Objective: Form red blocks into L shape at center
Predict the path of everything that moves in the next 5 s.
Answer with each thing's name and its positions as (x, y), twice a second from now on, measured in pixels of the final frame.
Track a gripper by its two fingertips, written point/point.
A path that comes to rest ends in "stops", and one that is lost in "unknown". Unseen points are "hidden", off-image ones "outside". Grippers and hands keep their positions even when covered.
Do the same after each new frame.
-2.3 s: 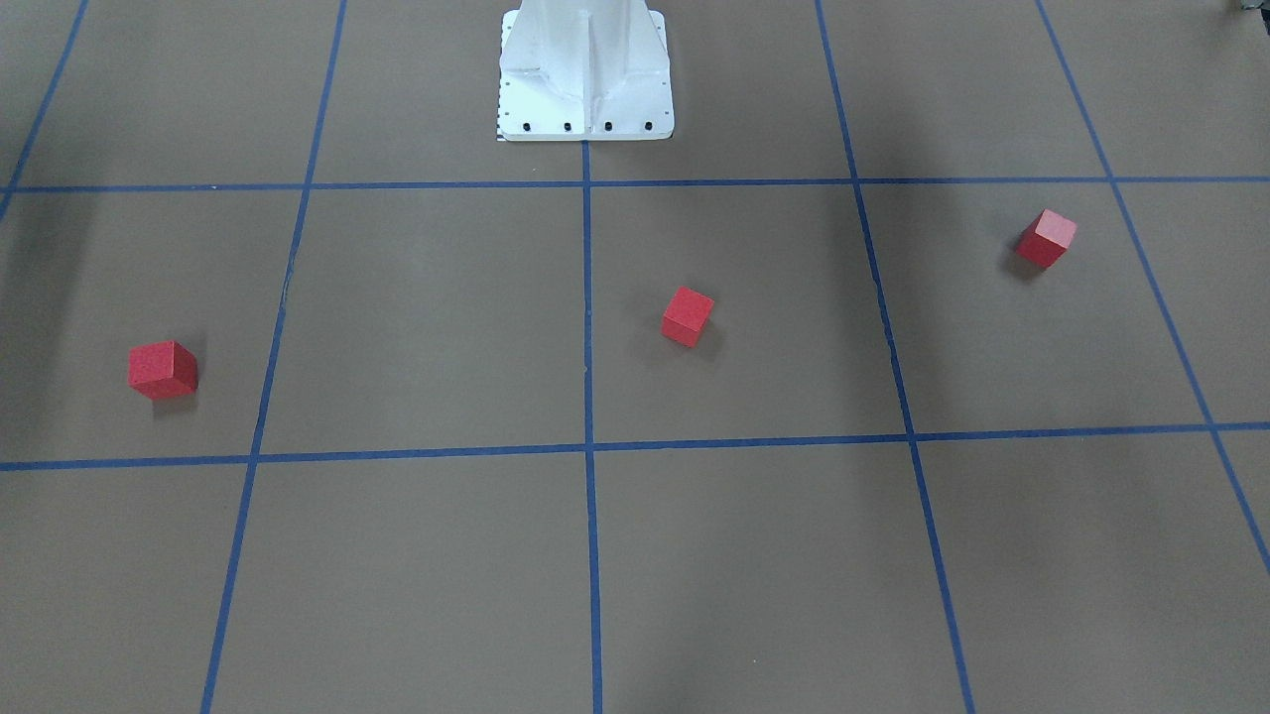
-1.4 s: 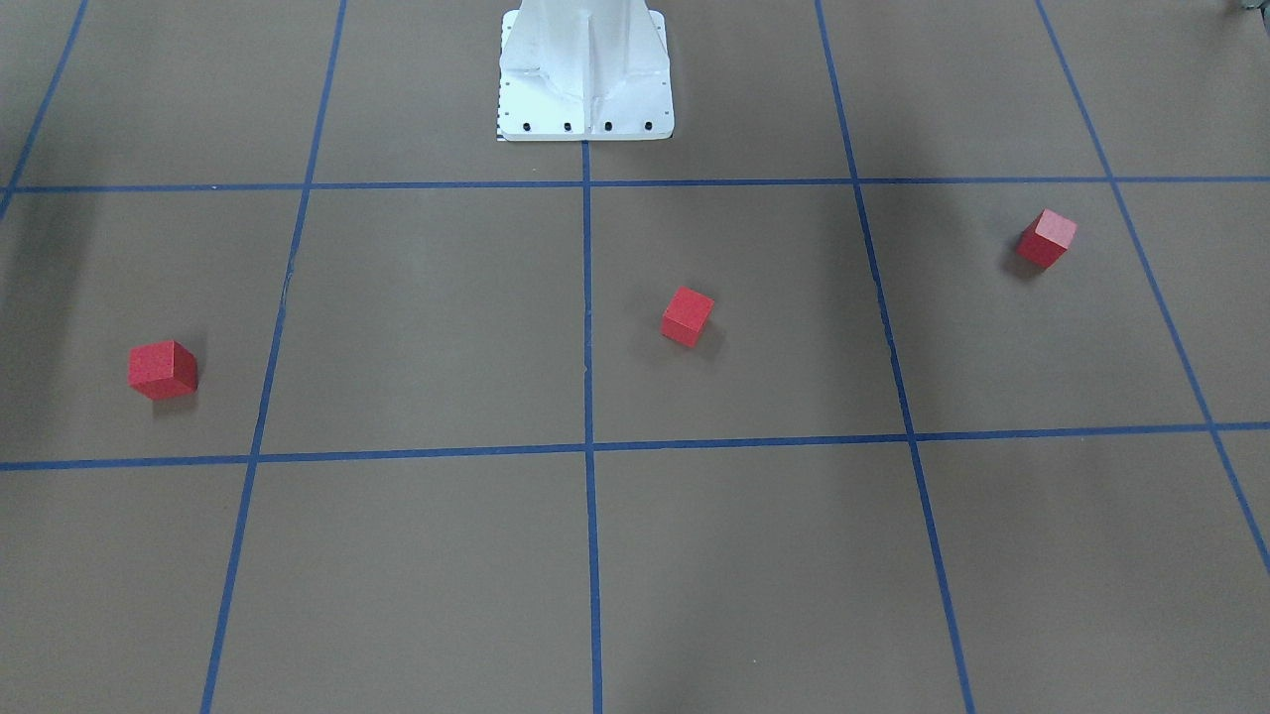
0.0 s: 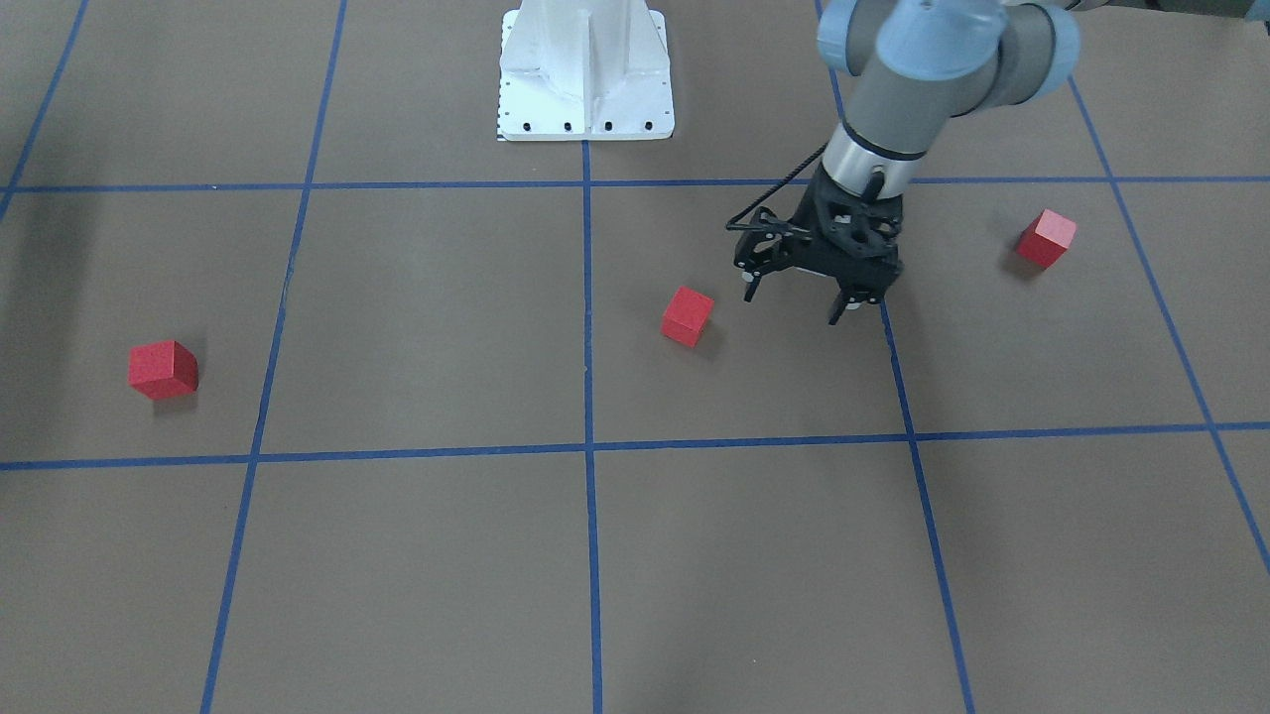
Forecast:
red cube: (687, 315) (687, 315) (687, 315) (687, 315) (687, 315) (660, 319) (631, 324) (607, 331) (598, 349) (589, 367) (589, 372)
robot's left gripper: (833, 321)/(756, 299) (734, 333)/(667, 307) (715, 339)/(651, 313) (708, 330)/(647, 304) (712, 329)/(652, 303) (707, 324)/(660, 306) (673, 316)/(637, 306) (615, 341)/(576, 334) (597, 362)/(557, 357) (605, 368)/(566, 365) (612, 373)/(573, 370)

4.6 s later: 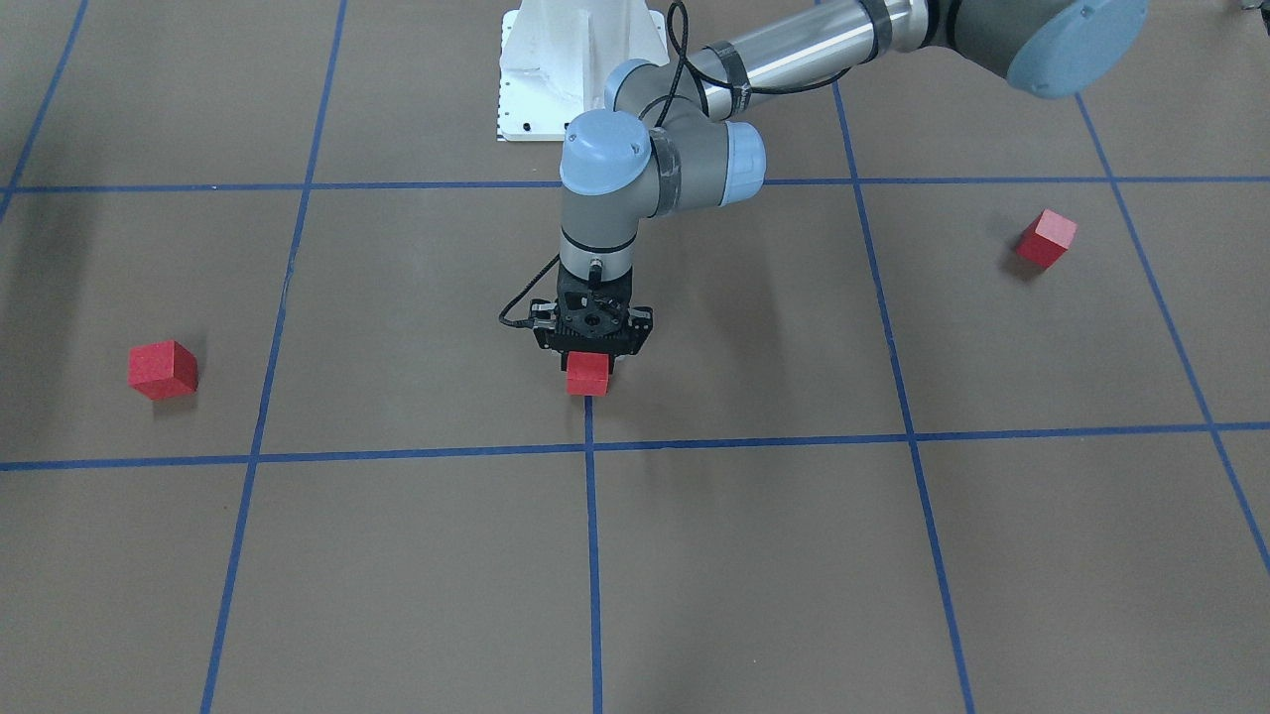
red cube: (163, 369) (163, 369) (163, 369) (163, 369) (163, 369) (163, 369) (163, 369) (162, 367) (161, 363) (305, 344) (469, 322)
robot's left gripper: (607, 369)/(568, 366) (612, 373)/(573, 370) (626, 372)/(558, 367) (703, 413)/(626, 412) (907, 455)/(827, 453) (965, 457)/(886, 457) (966, 457)/(887, 457) (966, 457)/(887, 457) (971, 457)/(893, 457) (1044, 443)/(967, 438) (1163, 386)/(1088, 379)
robot's right gripper: outside outside outside outside (92, 329)/(10, 359) (186, 350)/(110, 380) (190, 357)/(116, 384) (187, 357)/(117, 380) (189, 352)/(145, 365) (306, 310)/(258, 324) (539, 274)/(495, 285)

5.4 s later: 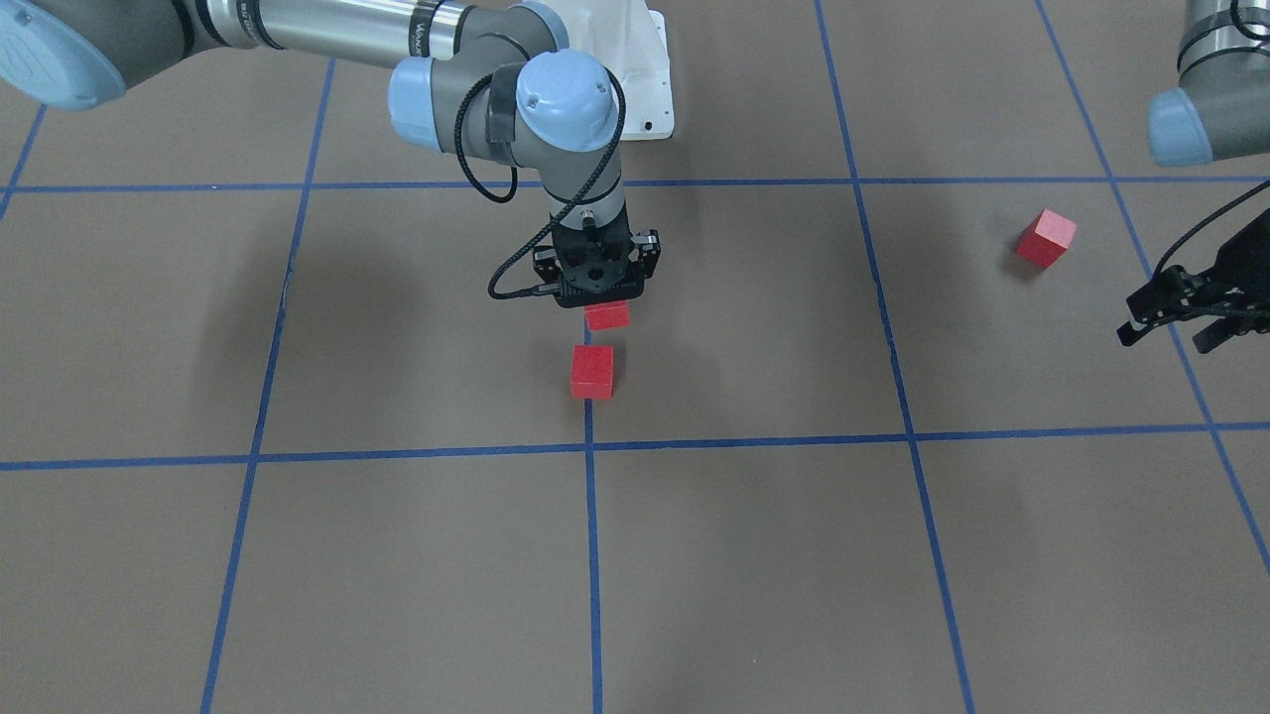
red cube: (605, 303) (605, 314) (595, 324) (592, 328) stops
robot's left gripper: (1196, 348)/(1124, 340) (1196, 344)/(1125, 336) (1195, 344)/(1124, 336) (1194, 345)/(1123, 337) (1194, 347)/(1123, 339) (1194, 348)/(1122, 340) (1197, 343)/(1125, 335) (1219, 267)/(1147, 264) (1220, 200)/(1159, 203) (1171, 197)/(1124, 214) (1128, 214)/(1094, 244)
robot's right gripper: (624, 295)/(584, 301) (626, 307)/(587, 311) (616, 319)/(576, 322) (611, 327)/(572, 329) (610, 331)/(570, 332) (610, 333)/(567, 335) (626, 330)/(558, 334) (618, 350)/(544, 353) (548, 384)/(468, 386) (510, 401)/(429, 404) (505, 405)/(424, 408)

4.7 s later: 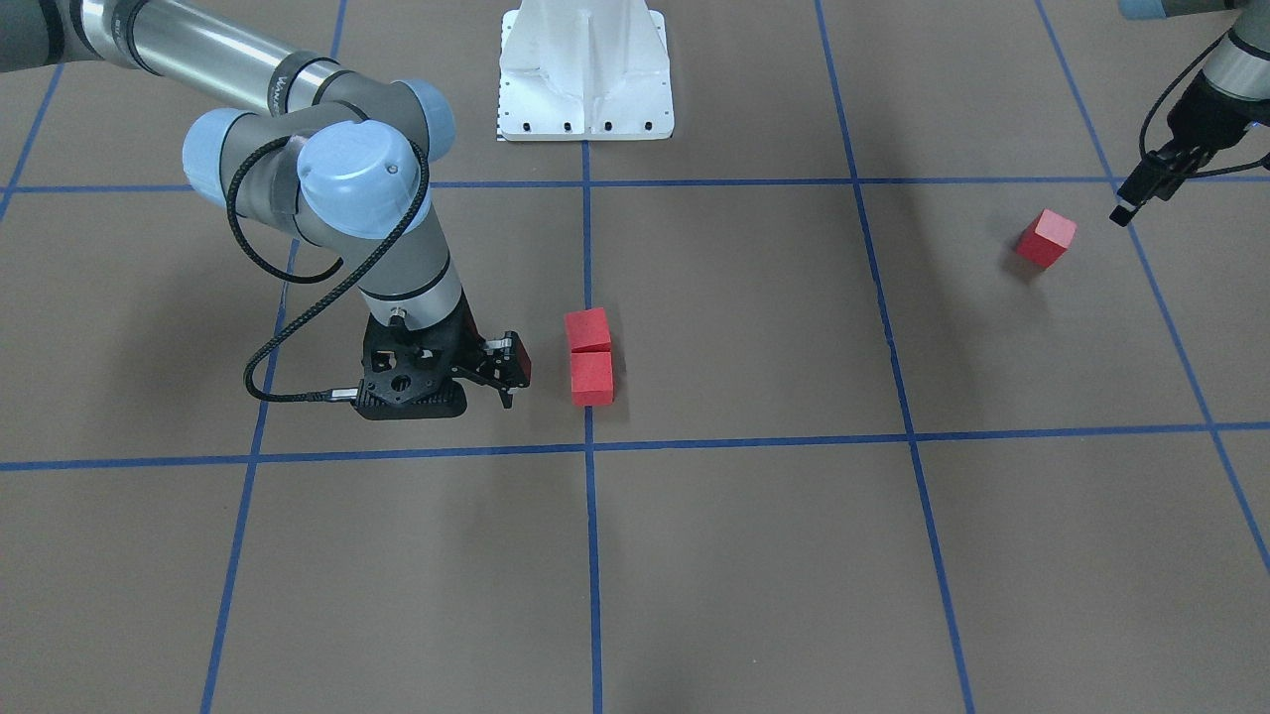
red cube: (1046, 238) (1046, 238) (1046, 238) (1046, 238) (1044, 235) (1042, 233) (1002, 261) (933, 311) (864, 361) (782, 383) (711, 395)
robot's left gripper: (1152, 202)/(1114, 227) (1112, 219)/(1080, 250) (1094, 219)/(1062, 252) (1080, 222)/(1048, 255) (1072, 230)/(1038, 262) (1069, 235)/(1044, 260) (1060, 239)/(1040, 259) (1004, 292)/(984, 319) (909, 341)/(893, 375) (809, 379)/(801, 418) (712, 366)/(708, 406)
robot's right gripper: (505, 404)/(424, 406) (504, 406)/(422, 410) (503, 407)/(420, 411) (498, 408)/(415, 412) (495, 405)/(411, 409) (497, 400)/(413, 405) (474, 396)/(389, 401) (408, 399)/(321, 406) (329, 407)/(240, 420) (303, 401)/(215, 419) (306, 386)/(220, 406)

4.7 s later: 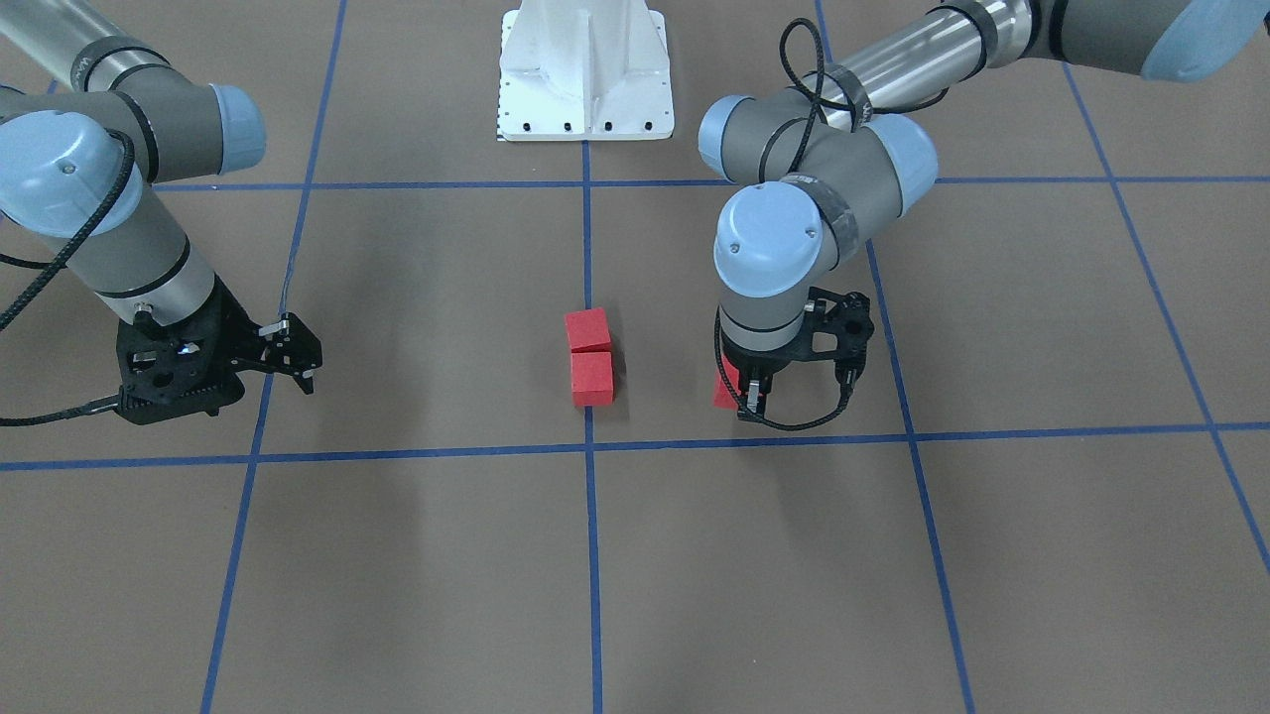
red cube: (738, 385) (685, 404) (658, 401) (644, 386) (639, 382) stops
robot's left gripper: (764, 370)/(759, 409) (691, 377)/(689, 416) (675, 392)/(674, 431) (656, 369)/(656, 407) (656, 362)/(657, 401) (653, 360)/(654, 398) (651, 359)/(653, 398) (650, 357)/(650, 398) (645, 338)/(645, 405) (687, 352)/(685, 424) (852, 373)/(833, 443)
robot's right gripper: (307, 390)/(221, 411) (305, 385)/(219, 406) (306, 384)/(220, 404) (308, 381)/(222, 402) (308, 381)/(222, 402) (309, 381)/(222, 402) (310, 381)/(224, 402) (310, 381)/(224, 403) (312, 381)/(226, 403) (303, 385)/(215, 407) (263, 401)/(170, 421)

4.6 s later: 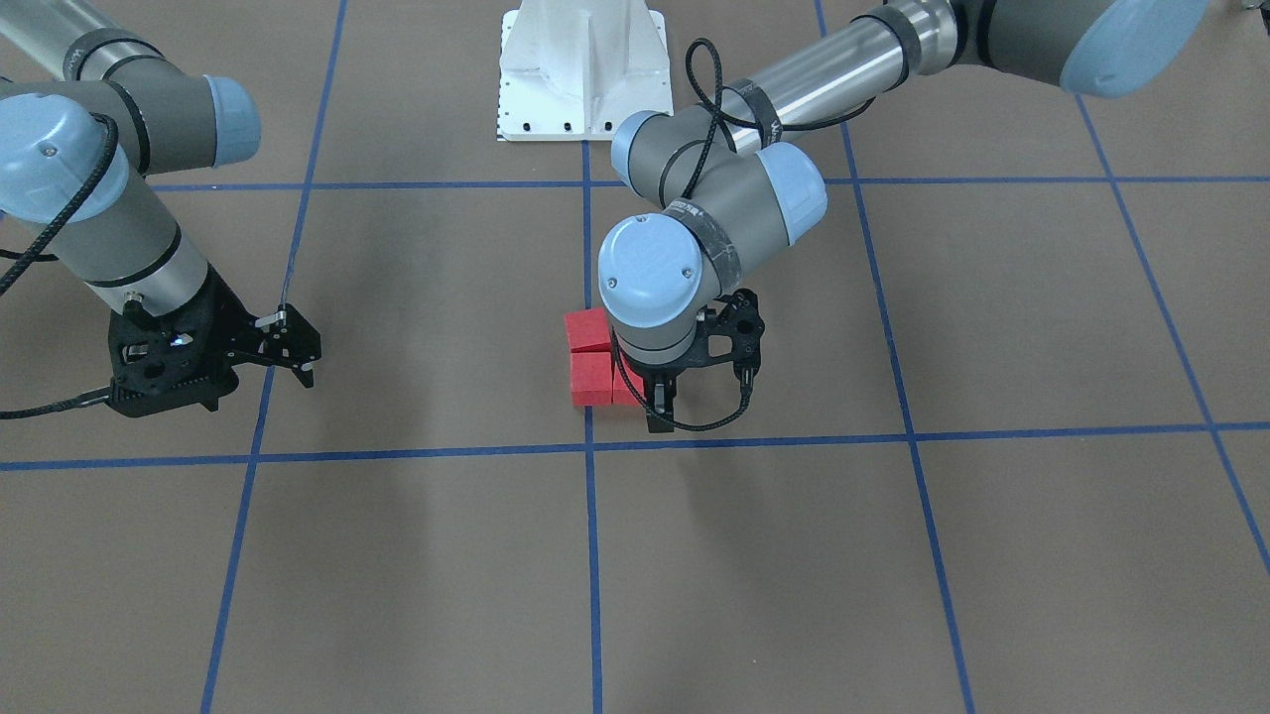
robot's left gripper: (708, 358)/(704, 431) (902, 374)/(876, 441) (1132, 376)/(1077, 424) outside/(1223, 369) outside outside outside outside outside outside outside
robot's right gripper: (299, 387)/(210, 408) (249, 404)/(155, 423) (182, 422)/(87, 435) (51, 444)/outside outside outside outside outside outside outside outside

